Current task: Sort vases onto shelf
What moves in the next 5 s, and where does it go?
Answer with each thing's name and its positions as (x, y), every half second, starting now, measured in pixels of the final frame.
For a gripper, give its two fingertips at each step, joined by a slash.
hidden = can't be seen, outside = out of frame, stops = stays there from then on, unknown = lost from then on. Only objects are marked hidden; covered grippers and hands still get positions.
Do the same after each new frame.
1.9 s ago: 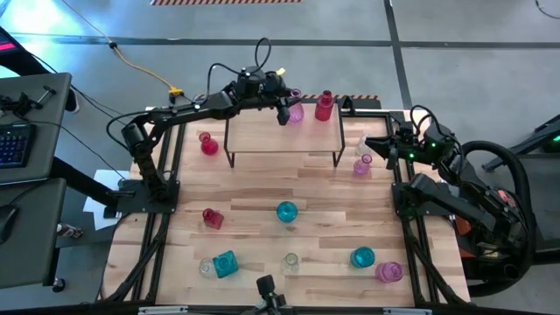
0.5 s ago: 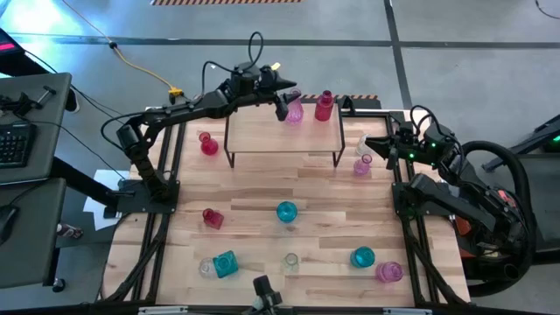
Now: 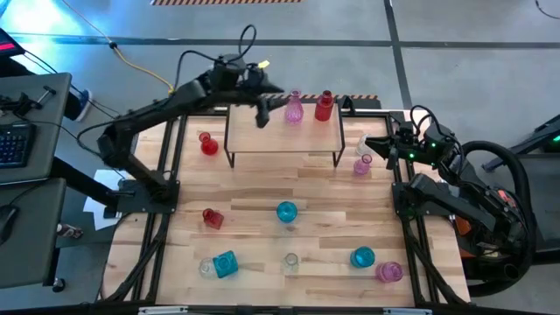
round teal glass vase: (287, 212) (287, 212) (287, 212) (287, 212) (287, 212) (287, 212) (287, 212) (287, 212) (285, 208) (280, 191) (273, 160)
robot's left gripper: (284, 93)/(286, 104) (278, 141)/(278, 152) (286, 175)/(287, 186) (288, 203)/(286, 213) (287, 206)/(286, 217) (287, 210)/(286, 220) (288, 211)/(287, 221) (288, 212)/(288, 212) (283, 206)/(283, 207) (274, 189)/(274, 189) (265, 161)/(265, 162)

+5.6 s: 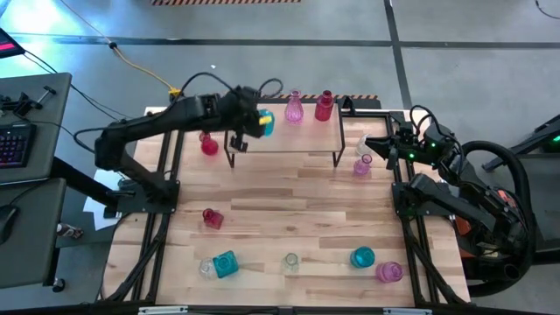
round teal glass vase: (264, 123) (270, 111) stops
robot's left gripper: (263, 118)/(263, 118) (267, 106)/(267, 106) (266, 104)/(266, 105) (266, 105)/(266, 105) (267, 107)/(267, 107) (267, 106)/(266, 108) (267, 103)/(266, 108) (253, 107)/(252, 112) (234, 141)/(233, 147) (216, 172)/(215, 178) (209, 195)/(208, 202)

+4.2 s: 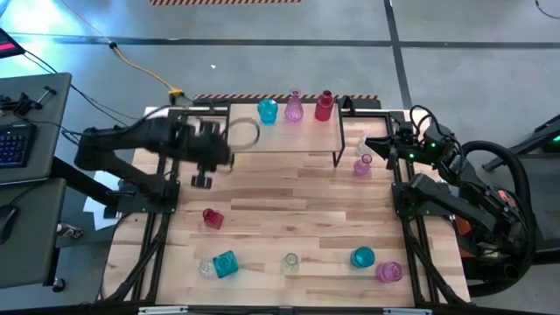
robot's left gripper: (222, 155)/(221, 161) (212, 185)/(211, 191) (212, 197)/(211, 203) (225, 187)/(225, 193) (227, 178)/(228, 184) stops
robot's right gripper: (364, 142)/(365, 140) (364, 142)/(365, 140) (364, 142)/(365, 140) (367, 134)/(368, 134) (364, 138)/(364, 139) (366, 133)/(365, 134) (349, 139)/(346, 140) (319, 169)/(317, 171) (297, 198)/(296, 199) (296, 221)/(299, 220) (294, 243)/(297, 241)

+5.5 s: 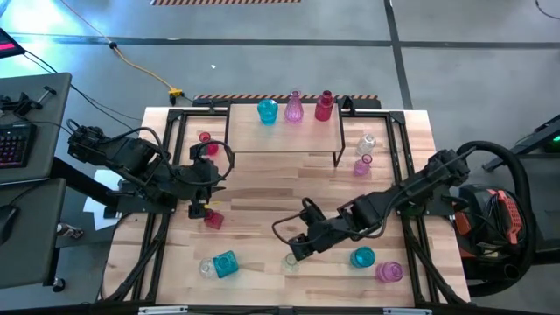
clear glass vase: (291, 262) (291, 262) (291, 262) (291, 262) (291, 262) (291, 262) (291, 262) (290, 262) (290, 260) (289, 258) (285, 252)

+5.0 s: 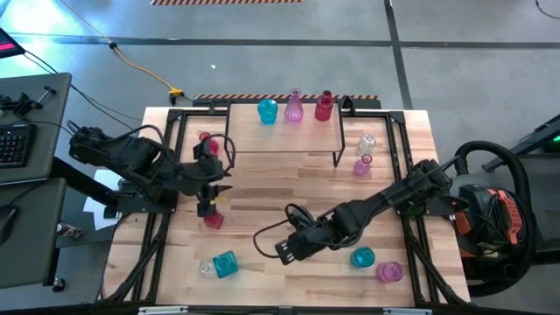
clear glass vase: (285, 252) (270, 224) (262, 202) (261, 187) (261, 182) (261, 183) (260, 183) (257, 182) (248, 174) (228, 150) (215, 130)
robot's left gripper: (232, 175)/(233, 185) (234, 162)/(237, 179) (243, 164)/(247, 180) (263, 167)/(267, 183) (274, 171)/(278, 187) (277, 172)/(280, 185) (277, 177)/(278, 184) (277, 178)/(278, 185) (267, 164)/(269, 171) (226, 129)/(230, 135) (216, 118)/(221, 123)
robot's right gripper: (288, 243)/(288, 243) (274, 223)/(274, 223) (274, 188)/(274, 188) (276, 178)/(276, 178) (275, 176)/(275, 176) (275, 176)/(275, 176) (276, 176)/(276, 176) (276, 178)/(277, 175) (291, 156)/(291, 153) (322, 145)/(321, 141) (336, 142)/(334, 137)

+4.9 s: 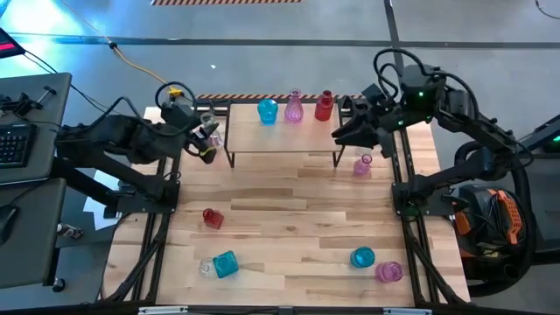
clear glass vase: (212, 130) (228, 130) (241, 128) (242, 118) (242, 114) stops
robot's left gripper: (213, 117)/(219, 122) (227, 122)/(232, 125) (238, 114)/(243, 117) (242, 104)/(246, 108) (239, 99)/(244, 103) stops
robot's right gripper: (335, 142)/(333, 137) (335, 141)/(334, 136) (334, 136)/(333, 131) (340, 140)/(340, 134) (359, 148)/(358, 142) (359, 167)/(357, 161) (355, 177)/(353, 172) stops

